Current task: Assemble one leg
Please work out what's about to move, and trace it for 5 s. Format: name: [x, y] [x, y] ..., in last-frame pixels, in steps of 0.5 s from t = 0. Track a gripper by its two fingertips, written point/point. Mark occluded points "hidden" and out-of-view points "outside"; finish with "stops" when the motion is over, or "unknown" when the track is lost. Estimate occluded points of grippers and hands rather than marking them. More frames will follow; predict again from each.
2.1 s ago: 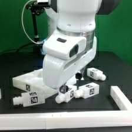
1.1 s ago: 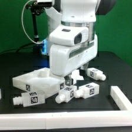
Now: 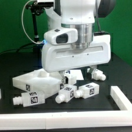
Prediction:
white table leg with tags: [66, 94] [66, 94] [66, 94] [67, 94] [67, 95] [67, 94] [65, 87] [56, 67] [52, 68] [26, 67] [20, 68]
gripper: [67, 83]/[87, 79] [64, 82]/[86, 81] [61, 83]/[83, 85] [57, 89]/[77, 91] [57, 95]/[77, 98] [63, 96]/[71, 97] [62, 88]/[71, 89] [52, 69]/[60, 69] [51, 70]/[60, 70] [20, 69]/[29, 69] [21, 70]/[29, 69]

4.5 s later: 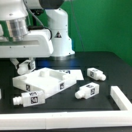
white table leg with tags: [26, 67] [20, 68] [15, 69] [12, 72] [10, 75] [8, 78] stops
gripper: [20, 69]/[29, 69] [21, 70]/[29, 69] [7, 72]/[14, 72] [3, 76]/[10, 76] outside/[13, 77] [7, 63]/[25, 63] [42, 70]/[61, 72] [43, 69]/[61, 72] [74, 77]/[93, 82] [77, 81]/[96, 86] [77, 88]/[94, 93]

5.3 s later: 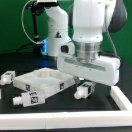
white table leg with tags: [84, 90] [85, 72] [85, 67] [84, 63] [83, 65] [82, 69] [82, 73] [82, 76] [82, 77] stops
gripper: [80, 89]/[90, 92] [83, 72]/[91, 73] [82, 67]/[90, 68] [81, 63]/[88, 63] [80, 64]/[87, 64] [75, 71]/[82, 71] [78, 73]/[85, 73] [74, 74]/[86, 73] [70, 69]/[87, 68] [57, 60]/[74, 58] [45, 59]/[63, 57]

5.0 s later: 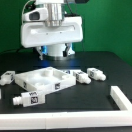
white square tabletop: [45, 81] [45, 81] [45, 81] [45, 81] [45, 81] [45, 81] [47, 80] [49, 81] [52, 76] [66, 78] [71, 82]
gripper: [45, 59]/[63, 57] [39, 61]/[57, 59] [14, 64]/[32, 62] [8, 68]/[26, 65] [13, 80]/[31, 76] [18, 86]/[36, 82] [24, 85]/[34, 83] [28, 84]/[29, 84] [28, 79]/[30, 79] [39, 70]/[41, 70] [42, 79]/[44, 79]

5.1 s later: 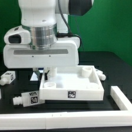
white square tabletop: [71, 83] [81, 93] [89, 99] [91, 101] stops
gripper: [42, 80]/[44, 80] [51, 88]/[52, 88] [60, 97]/[61, 97] [60, 101]/[62, 101] [56, 101]/[66, 101] [45, 92]/[67, 94] [38, 87]/[61, 89] [35, 88]/[58, 86] [34, 90]/[54, 85] [21, 93]/[30, 84] [29, 97]/[35, 88]

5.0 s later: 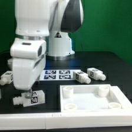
white table leg with tags: [30, 99] [30, 98] [33, 91] [37, 86] [40, 83] stops
gripper: [29, 97]/[35, 88] [34, 101]/[38, 93] [30, 96]/[34, 93] [33, 87]/[41, 85] [36, 85]/[44, 85] [34, 84]/[43, 84] [32, 83]/[51, 83] [33, 83]/[51, 82] [30, 82]/[48, 81] [30, 84]/[49, 84] [34, 84]/[45, 84]

